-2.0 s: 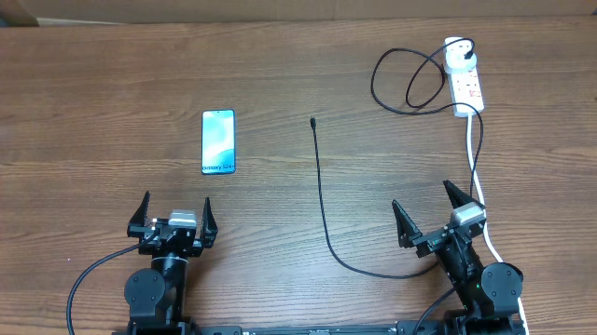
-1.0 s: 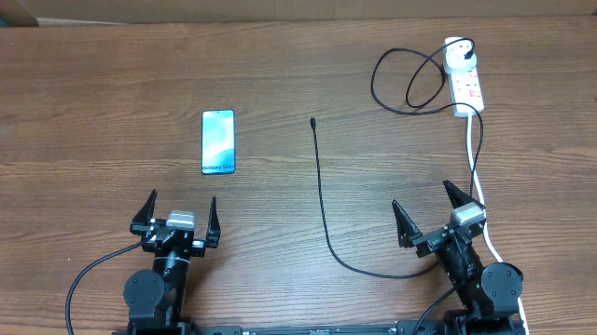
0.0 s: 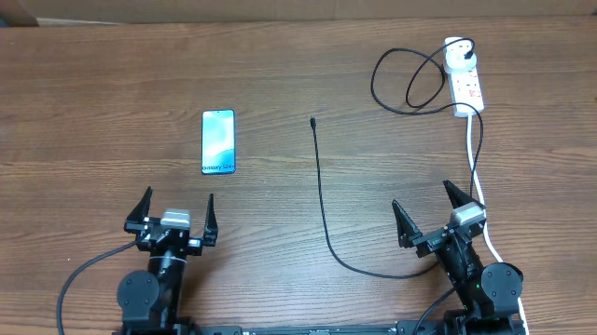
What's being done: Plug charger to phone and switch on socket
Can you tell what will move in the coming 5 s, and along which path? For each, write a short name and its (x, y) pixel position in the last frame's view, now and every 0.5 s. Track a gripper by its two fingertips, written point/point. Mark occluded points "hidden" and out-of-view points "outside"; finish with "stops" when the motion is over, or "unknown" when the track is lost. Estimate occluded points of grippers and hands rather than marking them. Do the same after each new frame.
blue-screen smartphone: (218, 141) (218, 141) (218, 141) (218, 141) (218, 141) (218, 141) (218, 141) (218, 141) (217, 142) (209, 142) (202, 142)
robot's left gripper: (151, 190)/(206, 195) (142, 149)/(200, 159) (160, 115)/(212, 125) (183, 117)/(224, 121) (182, 127)/(226, 125) (200, 131)/(240, 131) (196, 142)/(236, 143) (199, 137)/(239, 139) (205, 137)/(233, 138) (206, 136)/(231, 136) (191, 130)/(228, 133)
robot's right gripper: (398, 202)/(445, 182) (399, 201)/(445, 182) (401, 201)/(444, 186) (407, 168)/(453, 163) (388, 143)/(430, 147) (385, 143)/(425, 148) (387, 145)/(428, 151) stops

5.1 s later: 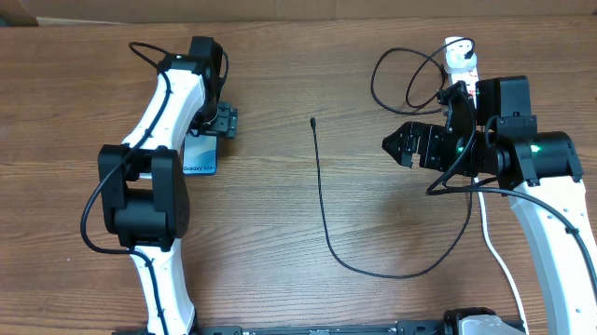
blue-screen smartphone: (201, 142) (201, 142) (203, 142) (203, 142) (203, 143) (203, 144) (204, 144) (205, 139) (215, 136) (246, 132) (267, 128)
robot's left gripper: (187, 133)/(223, 136) (176, 142)/(217, 141) (185, 144)/(224, 139) (186, 146)/(221, 141) (187, 146)/(219, 141) (189, 147)/(216, 143) (190, 150)/(216, 146) (189, 140)/(216, 135) (209, 143)/(232, 130) (244, 140)/(260, 118) (264, 140)/(272, 110)

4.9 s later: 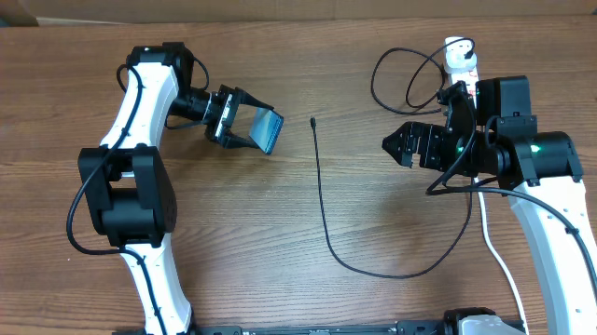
blue-screen smartphone: (266, 130) (272, 121) (272, 121) (277, 127) (282, 134) (288, 137) (294, 137) stops
robot's left gripper: (261, 141)/(271, 112) (269, 135)/(275, 104) (270, 135)/(275, 104) (267, 138)/(274, 107) (273, 150)/(284, 121) (283, 149)/(295, 122) (292, 150)/(304, 123) stops
robot's right gripper: (388, 146)/(429, 152) (388, 146)/(429, 152) (387, 143)/(428, 150) (382, 129)/(414, 136) (320, 134)/(352, 137) (315, 130)/(344, 140) (303, 142)/(327, 151) (298, 144)/(316, 150) (296, 140)/(311, 144) (300, 138)/(309, 141) (303, 139)/(307, 140)

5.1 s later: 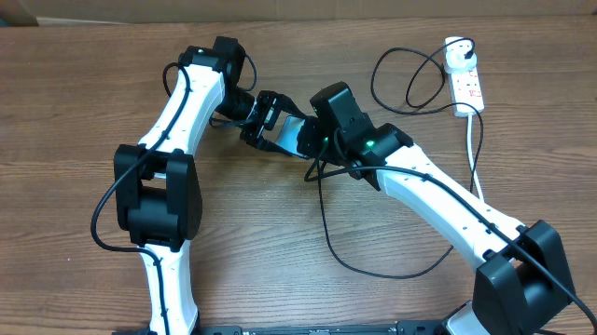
blue-screen smartphone: (295, 137) (296, 141) (303, 137) (318, 121) (330, 98) (330, 74) (328, 60) (325, 54) (315, 56) (323, 45) (326, 34)
robot's left gripper: (292, 150)/(304, 123) (295, 145)/(304, 124) (297, 131)/(299, 126) (287, 101)/(287, 99) (284, 77)/(284, 62) (289, 71)/(288, 56) (286, 82)/(284, 66) (295, 87)/(295, 75) (298, 72)/(303, 61) (312, 56)/(318, 42) (315, 31)/(319, 16)
robot's right gripper: (304, 139)/(307, 140) (305, 141)/(306, 141) (303, 144)/(303, 144) (328, 122)/(328, 122) (343, 99)/(343, 99) (342, 78)/(342, 78) (342, 63)/(342, 63) (335, 62)/(335, 62) (324, 64)/(324, 64) (330, 56)/(330, 56) (333, 48)/(333, 48)

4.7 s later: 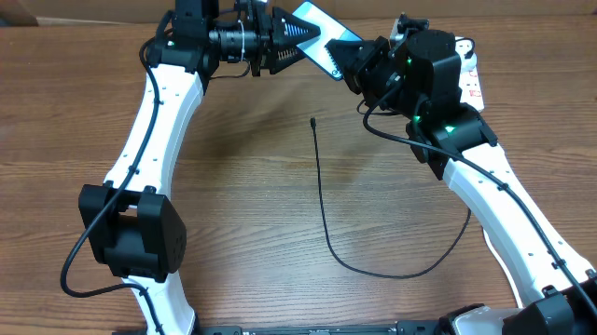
blue-screen smartphone: (324, 40) (328, 28) (315, 28) (301, 28) (288, 31) (283, 31) (279, 35) (277, 38) (279, 41) (276, 51) (263, 71)
robot's left gripper: (310, 46)/(316, 31) (319, 17)/(324, 3) (314, 12)/outside (306, 19)/(308, 5) (296, 17)/(297, 5) (293, 14)/(295, 3) (294, 14)/(295, 8) (294, 16)/(294, 15) (299, 20)/(299, 19) (281, 36)/(281, 35) (267, 53)/(267, 53)
robot's right gripper: (331, 53)/(331, 53) (333, 44)/(333, 44) (316, 44)/(316, 44) (303, 49)/(303, 49) (287, 51)/(287, 51) (279, 53)/(279, 53) (269, 63)/(269, 63) (265, 72)/(265, 72) (275, 79)/(276, 80) (291, 84)/(299, 94) (315, 121)/(331, 131)

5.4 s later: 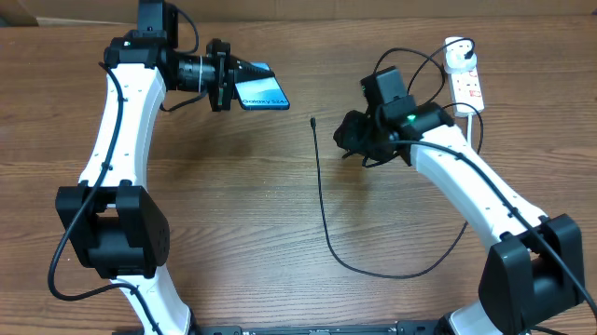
blue-screen smartphone: (258, 86) (251, 93) (226, 89) (216, 89) (240, 106) (245, 109) (242, 104) (239, 95) stops
robot's left gripper: (271, 79)/(271, 79) (263, 87)/(264, 87) (230, 77)/(230, 77) (225, 79)/(225, 79) (259, 102)/(259, 102) (265, 102)/(265, 102) (264, 101)/(264, 100) (261, 85)/(261, 84) stops
robot's right gripper: (340, 138)/(357, 144) (343, 142)/(358, 144) (322, 121)/(336, 118) (318, 129)/(331, 125) (316, 131)/(330, 128) (320, 131)/(333, 130) (316, 128)/(329, 127) (312, 133)/(323, 132) (311, 129)/(322, 127) (312, 128)/(315, 128) (326, 139)/(326, 139)

